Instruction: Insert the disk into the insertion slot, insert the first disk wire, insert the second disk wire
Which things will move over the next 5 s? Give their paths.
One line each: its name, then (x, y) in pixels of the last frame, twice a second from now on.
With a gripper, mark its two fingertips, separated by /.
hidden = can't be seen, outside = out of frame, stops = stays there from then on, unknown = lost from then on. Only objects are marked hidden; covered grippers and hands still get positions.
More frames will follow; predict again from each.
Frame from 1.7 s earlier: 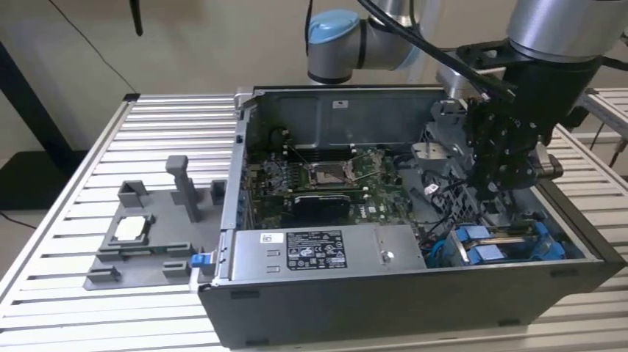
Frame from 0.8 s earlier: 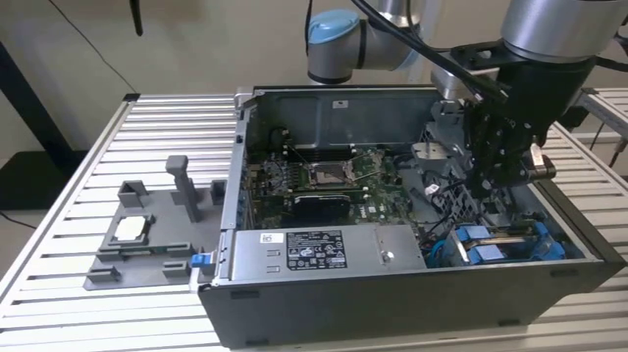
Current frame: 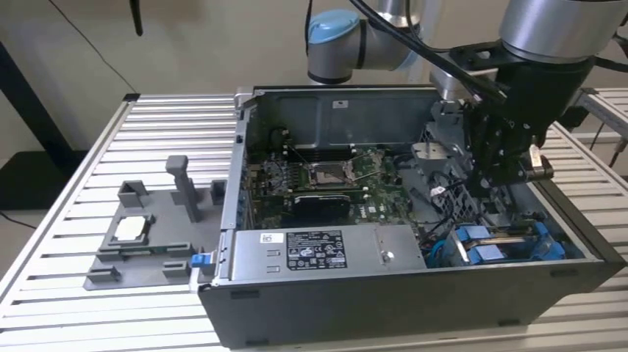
black disk cable with white tag: (451, 188) (452, 188) (452, 188) (452, 188) (453, 188) (455, 187) (457, 187) (459, 187) (461, 187) (464, 187) (467, 187)
gripper: (476, 191)/(478, 194) (482, 196)/(484, 199) (483, 197)/(486, 201) (478, 194)/(484, 202) (477, 196)/(483, 203) (478, 198)/(484, 205) (479, 199)/(484, 206) (482, 202)/(485, 205) (491, 206)/(494, 209) (497, 212)/(499, 216) (501, 218)/(504, 222)

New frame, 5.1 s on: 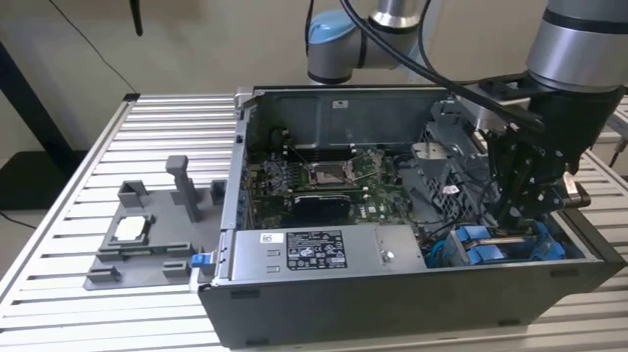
gripper: (501, 220)/(504, 223) (500, 222)/(503, 225) (498, 220)/(500, 224) (498, 222)/(500, 225) (500, 224)/(503, 227) (500, 228)/(503, 231) (498, 224)/(504, 233) (500, 220)/(506, 229) (501, 219)/(507, 228) (502, 216)/(508, 225) (494, 209)/(500, 218)

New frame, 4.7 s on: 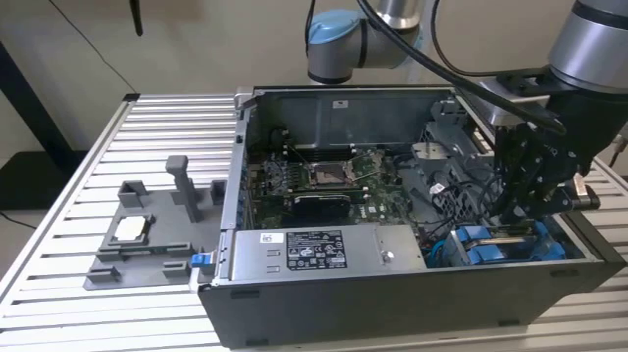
black disk cable with white tag: (462, 184) (458, 185) (453, 186) (449, 188) (446, 189) (447, 189) (449, 188) (453, 187) (458, 186) (462, 186) (466, 186)
gripper: (500, 213)/(507, 222) (488, 206)/(494, 215) (479, 199)/(485, 208) (473, 192)/(478, 202) (467, 187)/(472, 196) (473, 187)/(478, 196) (473, 190)/(478, 199) (473, 192)/(477, 199) (477, 197)/(479, 200) (487, 204)/(489, 207) (493, 211)/(496, 215)

